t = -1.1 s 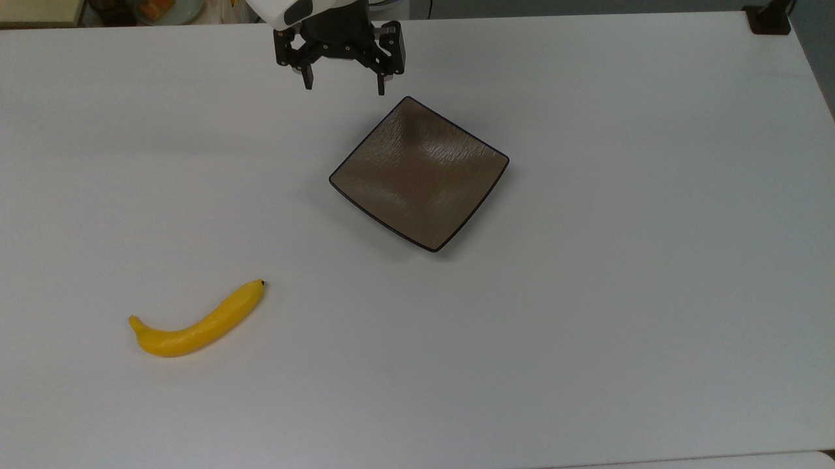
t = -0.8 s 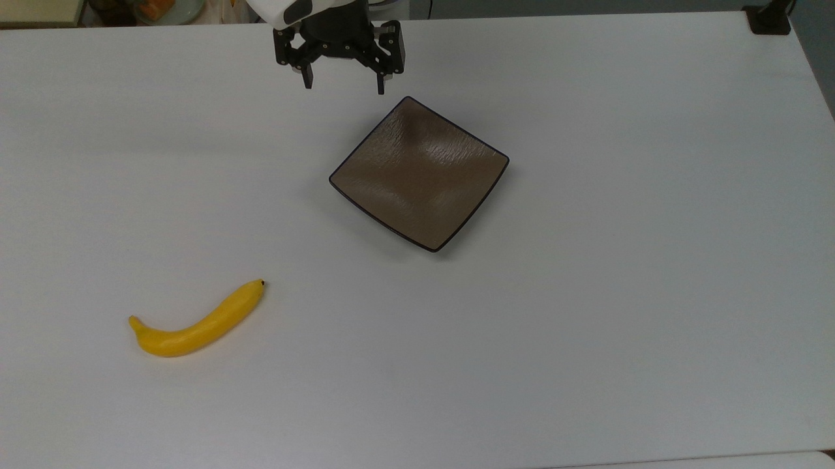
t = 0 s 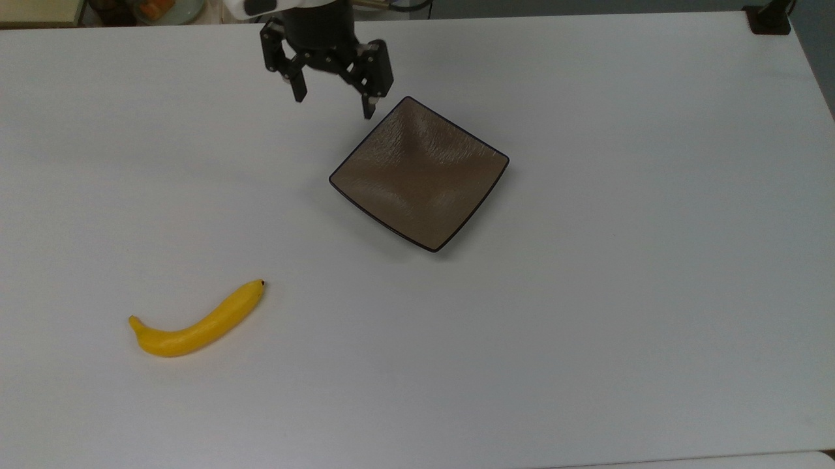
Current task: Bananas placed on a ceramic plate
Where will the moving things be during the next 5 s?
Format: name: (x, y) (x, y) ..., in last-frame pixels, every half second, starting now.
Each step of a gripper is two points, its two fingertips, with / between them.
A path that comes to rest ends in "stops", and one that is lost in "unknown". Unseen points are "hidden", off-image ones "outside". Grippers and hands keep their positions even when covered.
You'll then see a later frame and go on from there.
yellow banana: (201, 327) (201, 327) (201, 327) (201, 327) (199, 326) (196, 326) (183, 323) (186, 288) (249, 241) (342, 181) (402, 174)
gripper: (304, 97)/(368, 112) (264, 163)/(310, 191) (228, 223)/(257, 258) (190, 276)/(209, 314) (186, 311)/(205, 347) (192, 327)/(202, 344) (186, 329)/(193, 341) (183, 291)/(193, 303) (247, 245)/(260, 255) (335, 182)/(352, 190) (392, 156)/(426, 168)

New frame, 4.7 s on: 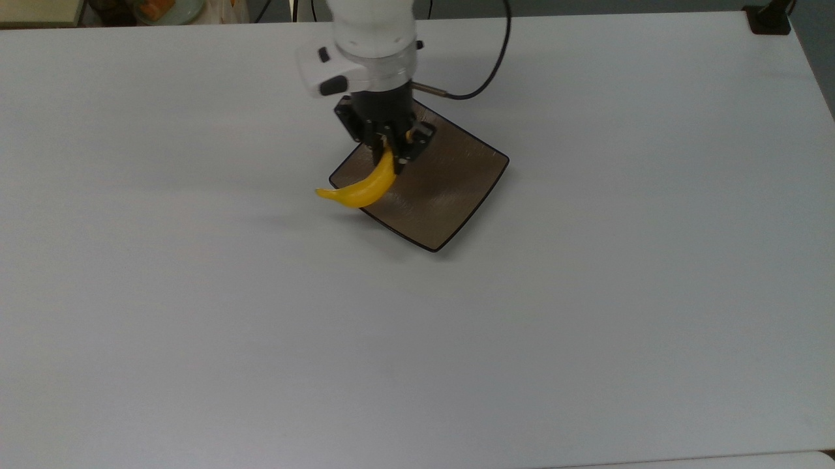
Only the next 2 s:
yellow banana: (380, 165) (424, 182) (426, 180) (422, 177) (416, 175)
gripper: (380, 164)/(398, 170) (378, 149)/(433, 168) (368, 137)/(427, 152) (284, 88)/(350, 91) (275, 70)/(341, 73)

